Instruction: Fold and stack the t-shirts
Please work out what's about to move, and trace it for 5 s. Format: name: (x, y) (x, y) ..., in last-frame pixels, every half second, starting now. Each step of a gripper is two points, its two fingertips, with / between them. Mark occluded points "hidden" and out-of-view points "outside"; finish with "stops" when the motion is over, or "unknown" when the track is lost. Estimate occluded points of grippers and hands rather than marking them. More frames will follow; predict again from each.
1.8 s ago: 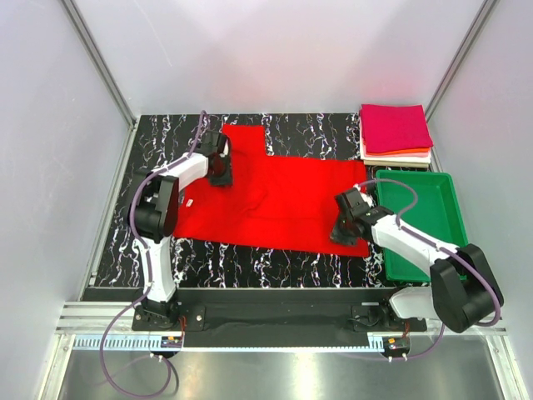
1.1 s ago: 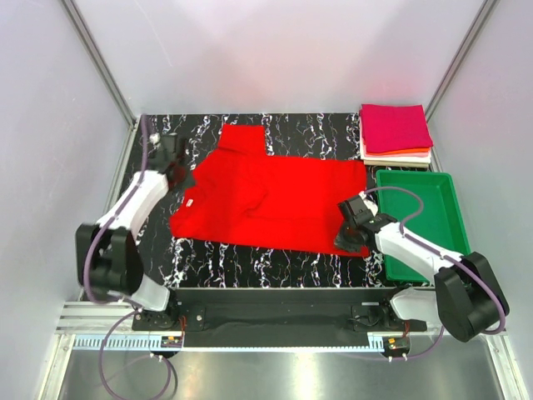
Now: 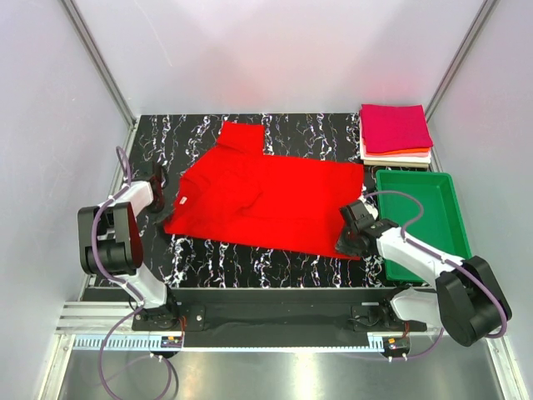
red t-shirt: (266, 200) (261, 200) (261, 200) (254, 205) stops
robot's left gripper: (163, 226)/(167, 223) (148, 220)/(154, 215) (202, 202)/(209, 198) (191, 224)/(197, 219) (181, 193)/(192, 186) (189, 149)/(203, 144) (193, 145)/(206, 140) (198, 148)/(208, 142) (208, 148)/(209, 148) (208, 147)/(208, 147) (193, 146)/(193, 146)
robot's right gripper: (337, 250)/(338, 250) (337, 248)/(339, 248) (327, 231)/(328, 232) (333, 248)/(333, 248) (330, 235)/(335, 237) (343, 159)/(353, 163) (338, 159)/(349, 162) (337, 163)/(348, 166) (338, 164)/(345, 166) (344, 164)/(344, 164) (347, 165)/(347, 165)

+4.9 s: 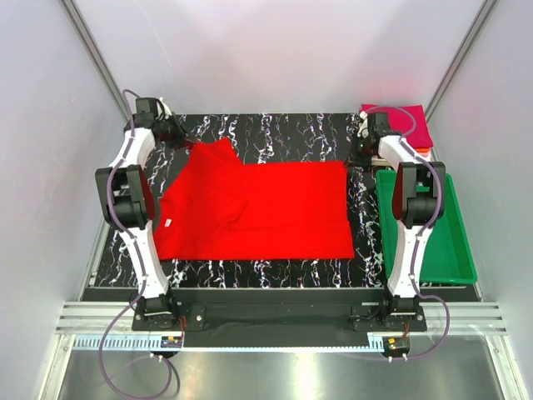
red t-shirt: (252, 208) (252, 211) (252, 216) (252, 221) (252, 224) (252, 224) (252, 224) (252, 224) (254, 223) (258, 221) (259, 221)
robot's left gripper: (195, 142)/(195, 142) (178, 159)/(178, 159) (170, 178)/(170, 178) (171, 199)/(171, 199) (171, 213)/(171, 213) (161, 217)/(168, 211) (175, 200)/(183, 193) (180, 199)/(188, 193) (178, 193)/(187, 187) (179, 191)/(188, 185) (173, 196)/(186, 190)
robot's right gripper: (346, 164)/(346, 164) (350, 171)/(350, 171) (348, 179)/(348, 179) (354, 191)/(354, 191) (352, 207)/(354, 208) (345, 205)/(349, 207) (321, 199)/(323, 200) (321, 204)/(323, 205) (326, 201)/(327, 202) (330, 199)/(332, 200) (326, 197)/(330, 198)

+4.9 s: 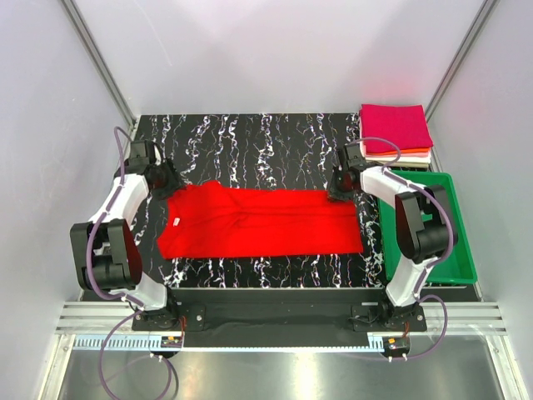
robot's left gripper: (174, 195)/(186, 189) (176, 206)/(189, 201) (174, 208)/(186, 201) (179, 217)/(190, 211) (180, 220)/(191, 214) (188, 214)/(188, 214) (177, 216)/(187, 211) (173, 208)/(181, 203) (176, 204)/(184, 200) (174, 204)/(182, 200) (179, 201)/(179, 201)
robot's right gripper: (328, 199)/(331, 200) (314, 195)/(318, 196) (297, 199)/(302, 200) (273, 199)/(278, 199) (244, 197)/(250, 196) (232, 197)/(238, 196) (223, 200)/(229, 199) (222, 199)/(228, 197) (223, 199)/(229, 197) (222, 196)/(227, 195) (225, 195)/(225, 195)

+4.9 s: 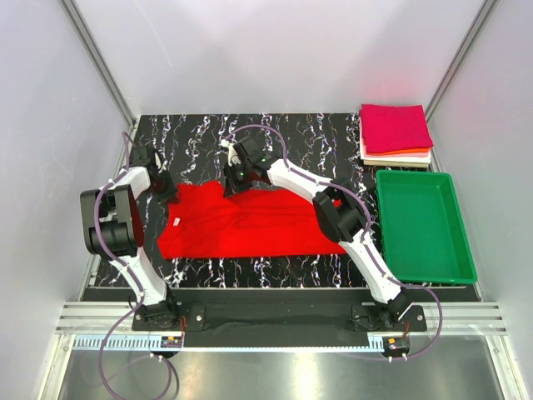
robot's left gripper: (179, 202)/(179, 202) (182, 193)/(182, 193) (181, 199)/(181, 199) (182, 209)/(182, 209) (181, 200)/(181, 200) (181, 197)/(181, 197) (183, 198)/(183, 198) (184, 198)/(184, 198) (181, 198)/(181, 198) (182, 198)/(184, 197) (182, 185)/(187, 184)
robot's right gripper: (224, 195)/(226, 195) (226, 197)/(226, 197) (230, 201)/(230, 201) (230, 205)/(230, 205) (232, 202)/(232, 202) (233, 202)/(238, 201) (220, 190)/(227, 188) (225, 194)/(225, 194) (233, 194)/(233, 194) stops

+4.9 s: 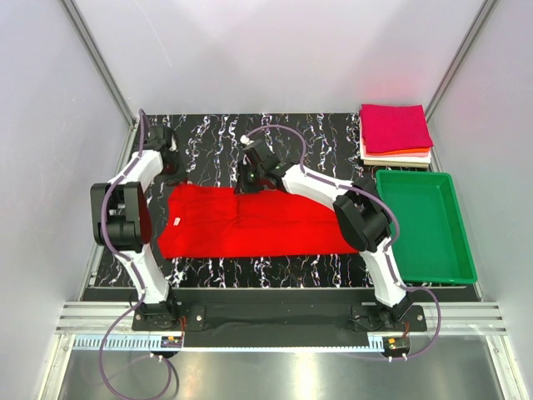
red t-shirt: (259, 222) (256, 217) (253, 213) (251, 209) (251, 209) (251, 208) (252, 205) (256, 201) stops
robot's left gripper: (180, 185)/(186, 183) (183, 188)/(189, 186) (185, 173)/(191, 171) (186, 136)/(194, 132) (187, 170)/(196, 166) (185, 192)/(193, 187) (189, 185)/(197, 182) (198, 172)/(204, 170) (224, 153)/(231, 151) (232, 139)/(241, 136) (215, 156)/(226, 153)
robot's right gripper: (235, 192)/(236, 192) (238, 218)/(239, 218) (239, 208)/(242, 208) (272, 200)/(275, 200) (284, 205)/(285, 205) (285, 209)/(286, 209) (288, 201)/(289, 201) (296, 197)/(298, 197) (302, 191)/(304, 191) (303, 192)/(304, 192) (301, 196)/(303, 196)

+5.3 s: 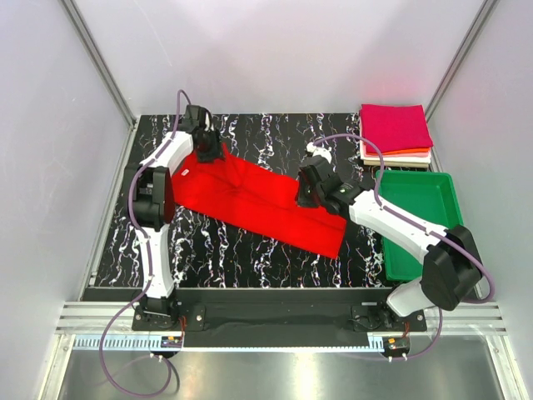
robot's left gripper: (214, 162)/(225, 160) (224, 161)/(233, 159) (231, 159)/(238, 157) (226, 162)/(233, 161) (216, 166)/(225, 165) (220, 153)/(228, 152) (223, 158)/(224, 158) (211, 155)/(220, 153) (193, 160)/(203, 158) (202, 165)/(206, 164) (198, 166)/(200, 165)
robot's right gripper: (297, 197)/(298, 197) (293, 197)/(295, 197) (294, 197)/(295, 197) (293, 196)/(295, 196) (292, 195)/(294, 195) (292, 194)/(294, 194) (293, 193)/(295, 193) (289, 190)/(291, 190) (263, 175)/(267, 176) (257, 176)/(258, 177) (262, 176)/(263, 176)

